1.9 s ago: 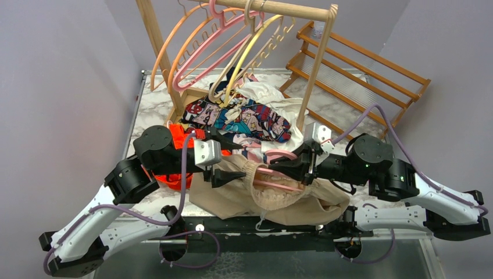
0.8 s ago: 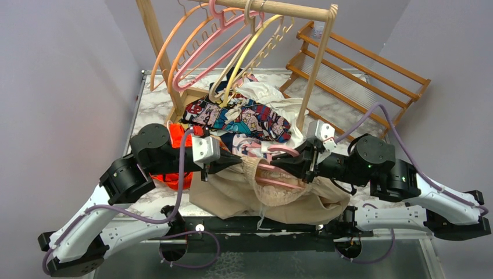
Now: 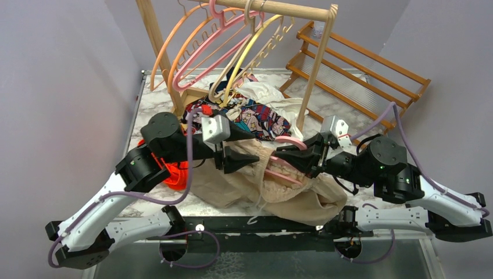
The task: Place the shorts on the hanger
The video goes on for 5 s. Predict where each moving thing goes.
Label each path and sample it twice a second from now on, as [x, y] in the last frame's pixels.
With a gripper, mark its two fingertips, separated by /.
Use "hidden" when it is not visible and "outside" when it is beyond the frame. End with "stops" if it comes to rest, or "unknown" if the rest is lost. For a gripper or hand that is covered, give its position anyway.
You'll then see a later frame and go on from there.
beige drawstring shorts: [269, 183] [270, 183] [271, 184] [272, 183] [267, 178] [269, 176] [273, 187] [273, 196] stops
pink plastic hanger: [282, 166] [287, 168] [287, 170] [288, 170] [280, 160] [288, 161] [284, 171] [277, 179] stops
robot's left gripper: [255, 137]/[259, 157] [203, 129]/[218, 157] [203, 145]/[216, 163] [213, 157]/[213, 157] [209, 155]/[209, 155] [205, 146]/[220, 173] [205, 127]/[219, 156] [252, 147]/[253, 178] [254, 165]/[254, 172] [241, 162]/[241, 162] [229, 153]/[234, 178]
robot's right gripper: [276, 150]/[276, 150] [284, 153]/[285, 152] [285, 155]/[285, 154] [285, 155]/[286, 155] [276, 142]/[277, 142] [289, 144]/[289, 143] [279, 157]/[279, 157] [269, 166]/[269, 166] [266, 167]/[266, 166] [266, 166]/[266, 166] [270, 166]/[270, 166]

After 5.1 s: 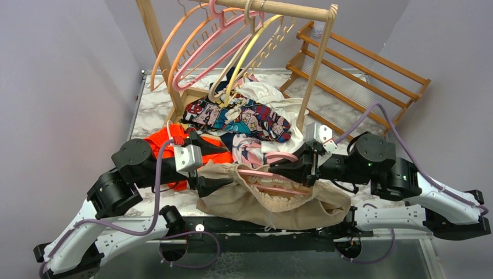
beige drawstring shorts: [273, 198] [268, 198] [266, 197] [263, 197] [259, 192] [251, 179] [241, 166] [240, 163] [240, 164] [241, 170] [257, 184]
pink plastic hanger: [277, 180] [272, 179] [267, 179] [262, 178] [254, 172] [241, 155] [234, 143] [235, 140] [235, 141] [237, 149] [255, 163]
robot's left gripper: [229, 152]/[234, 180] [249, 151]/[249, 180] [258, 164]/[257, 182] [260, 172]/[260, 176] [255, 171]/[255, 172] [229, 157]/[230, 159] [224, 143]/[224, 144] [226, 141]/[227, 143] [229, 143]/[230, 145] [229, 150]/[230, 152] [251, 162]/[251, 163]
robot's right gripper: [269, 166]/[269, 166] [263, 166]/[263, 166] [259, 167]/[259, 166] [256, 167]/[256, 167] [251, 172]/[253, 159] [273, 155]/[282, 135] [257, 150]/[268, 134] [269, 130]/[273, 126] [269, 122]/[269, 122] [287, 150]/[292, 126] [267, 168]/[268, 145]

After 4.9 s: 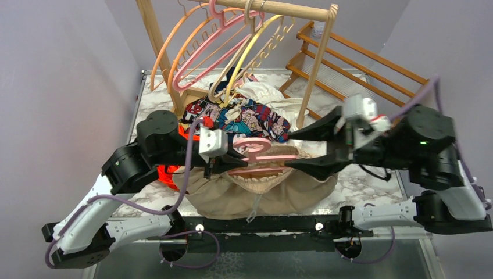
beige drawstring shorts: [257, 183] [258, 187] [259, 189] [257, 187] [253, 171] [250, 169] [243, 195] [240, 193] [249, 171] [272, 162] [277, 179]
pink plastic hanger: [254, 162] [256, 164] [256, 166] [257, 165] [277, 152] [285, 149] [271, 156] [273, 157] [266, 136] [278, 133] [270, 152]
robot's left gripper: [248, 161]/[248, 163] [250, 164]/[250, 165] [250, 166]/[250, 168] [249, 168]/[249, 169] [240, 133]/[242, 172] [134, 120]/[155, 182] [156, 112]/[174, 171] [159, 109]/[178, 167] [185, 109]/[201, 161] [187, 108]/[203, 159] [233, 113]/[241, 155]
robot's right gripper: [283, 161]/[285, 137] [263, 173]/[264, 155] [258, 170]/[258, 162] [256, 172]/[257, 162] [263, 163]/[263, 162] [280, 150]/[280, 149] [287, 173]/[287, 172] [259, 162]/[259, 161] [273, 126]/[273, 126] [282, 132]/[283, 131] [270, 156]/[270, 155]

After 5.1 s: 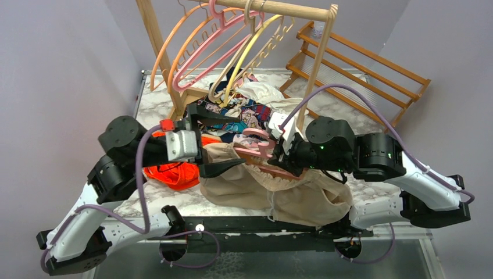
beige drawstring shorts: [277, 186] [277, 192] [276, 195] [275, 194] [275, 194] [274, 194] [273, 194] stops
pink plastic hanger: [264, 159] [267, 170] [266, 174] [264, 175] [264, 176] [264, 178] [264, 178] [262, 179] [261, 179] stops
robot's left gripper: [241, 120]/[247, 157] [252, 138]/[254, 161] [258, 151]/[258, 167] [263, 155]/[262, 163] [264, 159]/[264, 159] [261, 162]/[261, 163] [261, 163]/[261, 164] [262, 162]/[262, 163] [261, 162]/[261, 163] [252, 166]/[252, 167] [252, 166]/[252, 166]
robot's right gripper: [269, 159]/[269, 158] [273, 169]/[273, 169] [273, 175]/[273, 175] [272, 177]/[272, 176] [270, 181]/[271, 176] [278, 182]/[280, 164] [267, 168]/[270, 151] [262, 167]/[264, 155] [278, 177]/[281, 157] [276, 182]/[279, 162] [280, 177]/[286, 155]

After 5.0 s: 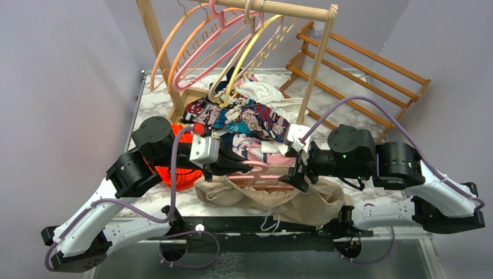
beige drawstring shorts: [270, 194] [269, 194] [268, 194] [268, 187] [269, 178] [270, 169] [274, 149] [270, 128] [269, 133] stops
pink plastic hanger: [257, 179] [256, 178] [254, 177] [260, 165] [269, 149] [278, 133] [294, 118] [284, 92] [286, 97] [293, 94] [299, 92]
yellow curved hanger: [257, 52] [257, 52] [257, 52] [257, 52] [257, 52] [257, 52] [256, 51] [248, 45] [253, 46] [261, 50] [262, 51]
robot's left gripper: [252, 166]/[252, 166] [251, 165]/[251, 166] [250, 166]/[250, 166] [250, 163]/[250, 164] [234, 128]/[242, 166] [195, 112]/[217, 145] [199, 123]/[220, 151] [202, 124]/[223, 150] [207, 127]/[227, 153] [211, 132]/[230, 156] [215, 135]/[233, 159]
robot's right gripper: [279, 177]/[285, 155] [284, 180]/[291, 158] [282, 177]/[285, 167] [280, 176]/[280, 176] [286, 165]/[286, 165] [302, 149]/[303, 148] [316, 133]/[316, 133] [299, 114]/[300, 114] [297, 119]/[298, 119] [300, 116]/[300, 116] [305, 117]/[306, 117]

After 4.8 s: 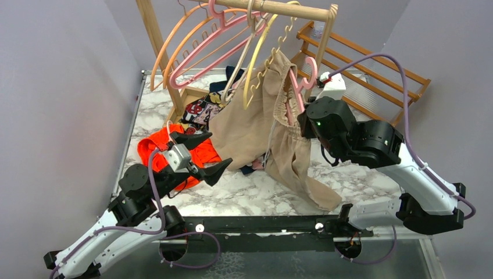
beige drawstring shorts: [271, 132] [273, 131] [273, 110] [276, 98] [279, 93] [281, 88] stops
pink plastic hanger: [297, 92] [302, 90] [296, 68] [299, 51] [302, 43] [303, 36] [300, 35] [294, 37] stops
yellow curved hanger: [267, 49] [254, 55] [256, 54] [263, 56] [268, 56] [264, 55] [260, 55] [258, 55] [259, 55] [261, 55] [264, 55]
beige plastic hanger: [243, 52] [239, 53] [247, 53] [252, 53] [253, 52] [253, 52] [250, 52] [248, 52] [249, 52] [251, 52] [253, 52]
orange curved hanger: [198, 43] [199, 43] [200, 45] [204, 47] [208, 48] [208, 48] [205, 47] stops
robot's left gripper: [213, 134]/[232, 157] [215, 137]/[234, 160] [215, 136]/[233, 159] [216, 137]/[235, 160] [218, 138]/[236, 161] [216, 140]/[234, 163] [216, 144]/[233, 166] [217, 144]/[234, 165] [218, 148]/[235, 169] stops
robot's right gripper: [302, 115]/[303, 115] [307, 115]/[307, 115] [294, 90]/[294, 90] [302, 76]/[303, 76] [300, 72]/[301, 72] [302, 60]/[303, 60] [298, 61]/[299, 61] [297, 64]/[298, 64] [292, 63]/[292, 63] [293, 60]/[294, 60] [294, 59]/[294, 59]

